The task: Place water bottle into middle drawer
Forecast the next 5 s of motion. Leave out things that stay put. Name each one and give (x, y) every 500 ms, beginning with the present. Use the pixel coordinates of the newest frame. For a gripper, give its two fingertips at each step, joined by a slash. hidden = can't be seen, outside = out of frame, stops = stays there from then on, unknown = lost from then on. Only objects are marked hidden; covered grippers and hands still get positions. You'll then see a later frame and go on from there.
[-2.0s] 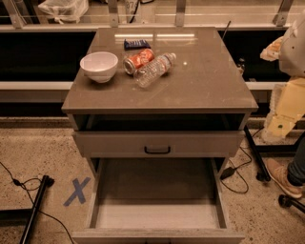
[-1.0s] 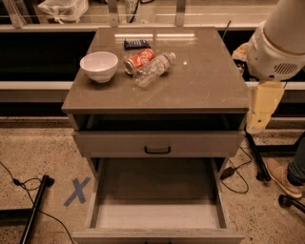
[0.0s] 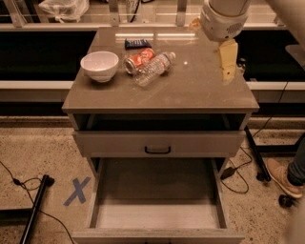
clear plastic water bottle: (154, 70) (154, 70) (154, 70) (154, 70) (154, 70) (154, 70) (154, 70) (160, 71) (163, 71) (171, 68) (186, 59)
robot gripper with yellow fingers: (227, 83)/(189, 29) (210, 79)/(170, 31) (197, 83)/(154, 42) (191, 87)/(148, 50) (185, 91)/(142, 58) (181, 89)/(137, 60) (176, 89)/(142, 65) (170, 87)/(148, 71) (170, 85)/(151, 70) (173, 81)/(158, 64) (184, 72)/(172, 51)

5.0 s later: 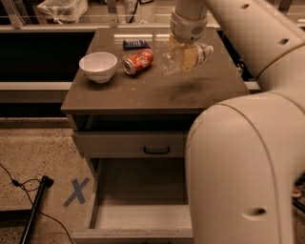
clear plastic water bottle: (186, 59) (209, 64) (215, 81) (211, 97) (201, 115) (185, 139) (169, 156) (169, 164) (169, 186) (171, 194) (173, 200)
robot gripper with yellow fingers: (184, 72)/(172, 51) (202, 78)/(195, 51) (200, 94)/(201, 67) (195, 109)/(196, 81) (185, 126)/(187, 103) (171, 148)/(173, 130) (159, 163)/(160, 147) (158, 171)/(160, 155) (159, 194)/(161, 178) (162, 202)/(164, 186) (164, 208)/(165, 191)

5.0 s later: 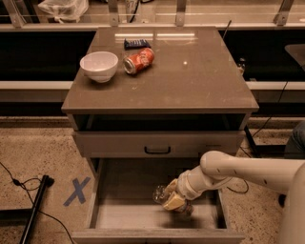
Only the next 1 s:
robot gripper with yellow fingers: (164, 208)/(165, 191) (165, 210)/(167, 191) (166, 213)/(167, 185)

